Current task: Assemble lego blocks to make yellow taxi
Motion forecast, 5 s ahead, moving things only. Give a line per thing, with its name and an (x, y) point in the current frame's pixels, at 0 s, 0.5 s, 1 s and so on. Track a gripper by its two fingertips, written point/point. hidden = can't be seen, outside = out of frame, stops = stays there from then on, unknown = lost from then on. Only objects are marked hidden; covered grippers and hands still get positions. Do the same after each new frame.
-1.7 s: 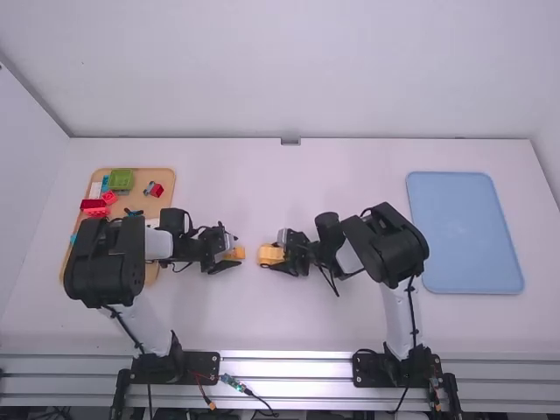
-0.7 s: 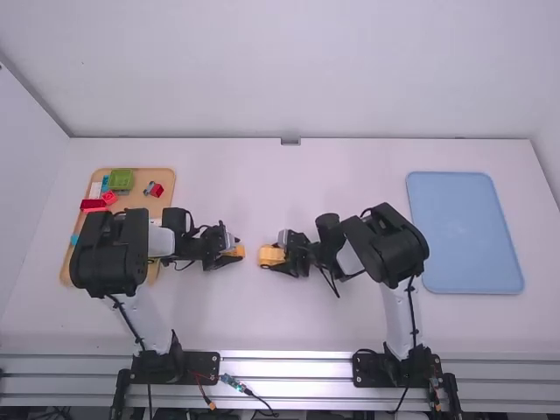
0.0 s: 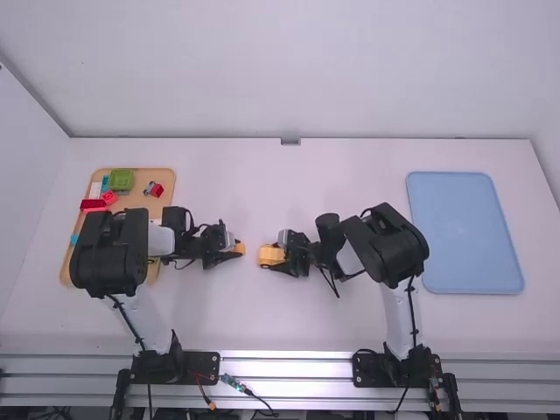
yellow lego brick: (235, 249) (236, 242) (239, 236) (250, 237) (262, 245) (271, 249) (274, 249) stops
robot's left gripper: (240, 244)/(242, 253) (240, 245)/(242, 254) (243, 234)/(244, 240) (257, 234)/(257, 242) (269, 241)/(269, 250) (279, 244)/(279, 253) stops

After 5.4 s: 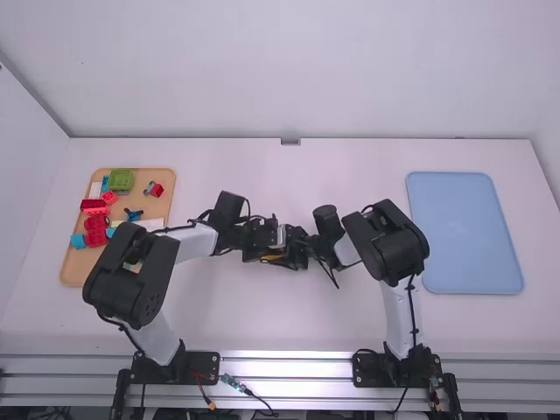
robot's left gripper: (280, 243)/(280, 251) (279, 243)/(279, 251) (282, 242)/(282, 251) (282, 242)/(282, 251) (281, 240)/(280, 249) (282, 242)/(281, 250) (283, 243)/(282, 252) (285, 243)/(284, 251) (284, 240)/(283, 259) (255, 222)/(258, 254) (244, 218)/(251, 251)

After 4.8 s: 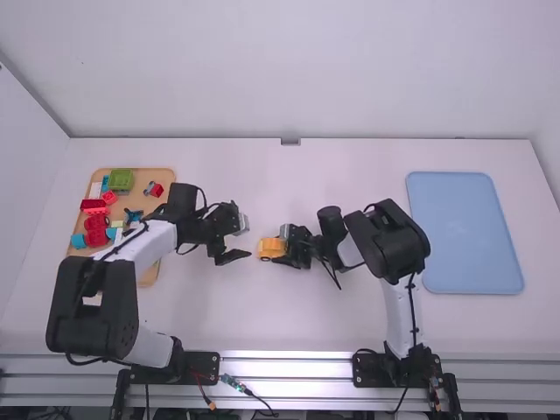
yellow lego brick: (275, 244) (274, 244) (273, 244) (290, 233) (318, 216) (346, 198) (382, 201) (424, 219) (457, 235) (455, 241) hidden
yellow lego car base with wheels: (274, 250) (274, 250) (273, 250) (290, 239) (319, 220) (347, 202) (383, 205) (424, 223) (456, 237) (454, 244) hidden
robot's left gripper: (244, 219)/(250, 253) (244, 216)/(251, 250) (234, 208)/(246, 240) (228, 205)/(247, 232) (227, 202)/(247, 228) (227, 202)/(247, 228) (227, 200)/(247, 226) (226, 200)/(247, 226) (226, 199)/(247, 225) (226, 198)/(247, 224) (208, 195)/(236, 205)
robot's right gripper: (273, 257)/(275, 240) (272, 259)/(275, 237) (272, 259)/(275, 234) (264, 263)/(267, 241) (265, 259)/(267, 241) (308, 217)/(319, 202) (416, 202)/(438, 201) (445, 221)/(465, 225) (443, 229)/(473, 237) (440, 228)/(476, 239) (411, 190)/(451, 193)

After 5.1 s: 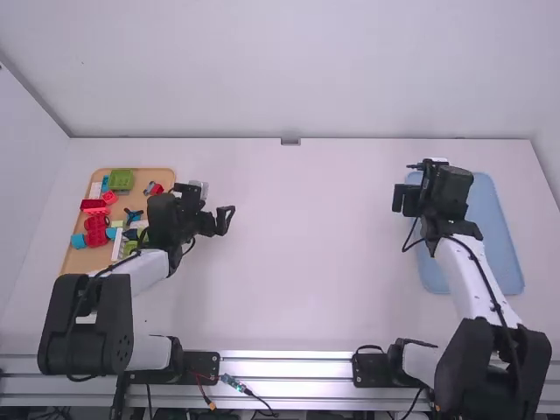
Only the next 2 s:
robot's left gripper: (205, 201)/(233, 207) (178, 191)/(213, 191) (176, 191)/(207, 193) (175, 225)/(194, 226) (186, 254)/(192, 255)
robot's right gripper: (400, 188)/(440, 189) (366, 185)/(404, 182) (386, 184)/(420, 185) (390, 218)/(411, 218) (391, 251)/(398, 251)

